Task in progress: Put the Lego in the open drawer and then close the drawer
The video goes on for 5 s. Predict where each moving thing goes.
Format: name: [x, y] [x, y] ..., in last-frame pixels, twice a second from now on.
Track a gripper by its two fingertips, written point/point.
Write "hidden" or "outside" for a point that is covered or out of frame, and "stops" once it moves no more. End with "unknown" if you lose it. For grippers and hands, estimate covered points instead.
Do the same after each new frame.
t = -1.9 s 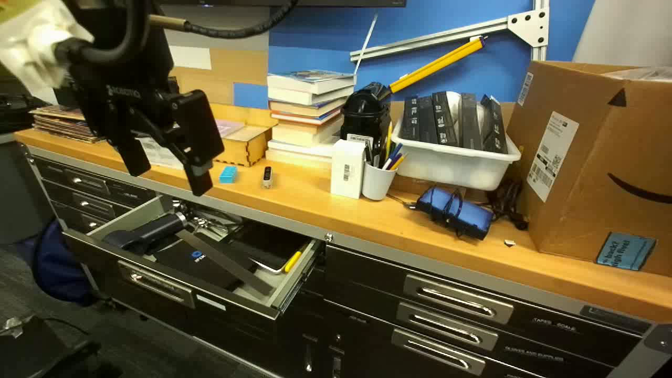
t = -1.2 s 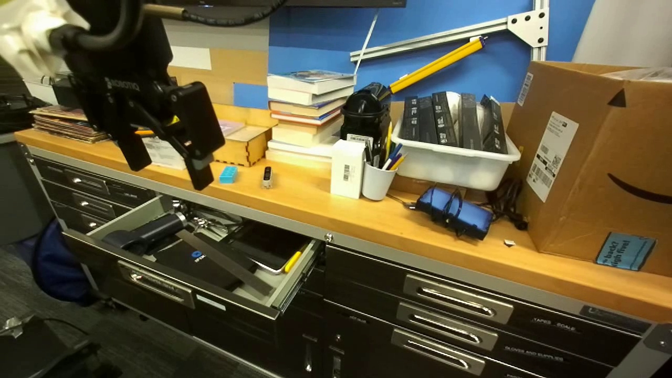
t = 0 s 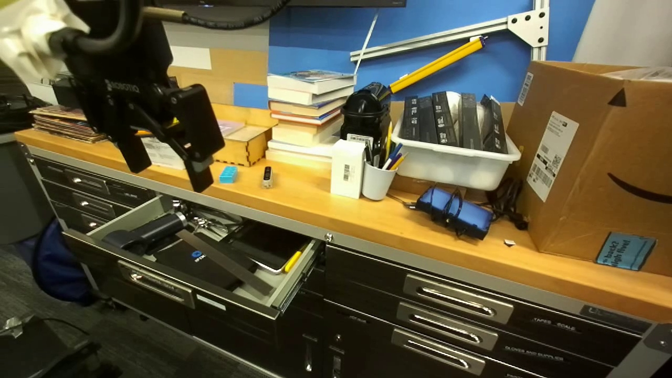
gripper: [204, 187]/[146, 171] [291, 115]/[233, 116] [295, 17]/[243, 32] [294, 21]/[242, 36] [301, 122]/[253, 143] [296, 128]/[248, 148] [257, 128]/[212, 137] [255, 138]/[217, 144] [257, 165]/[223, 168] [248, 176]/[215, 178] [244, 177]/[229, 178]

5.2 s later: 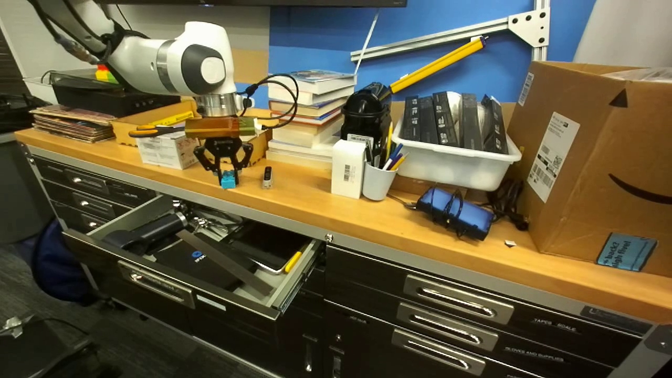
blue Lego brick: [228, 180] [214, 211] [234, 252] [234, 252] hidden hidden hidden hidden hidden hidden hidden
black tool drawer with metal handle: [195, 261] [195, 261] [195, 261] [195, 261] [196, 261] [200, 257] [215, 248] [228, 238] [230, 236] [235, 230] [237, 228]
gripper: [237, 182]/[224, 184] [224, 214]/[208, 216] [241, 230]/[213, 236] [241, 259]/[191, 267] [214, 313]/[155, 322] [227, 297]/[173, 308] [236, 282]/[188, 294] [264, 259]/[223, 275] [251, 259]/[212, 271] [266, 242]/[230, 256] [266, 237]/[230, 251]

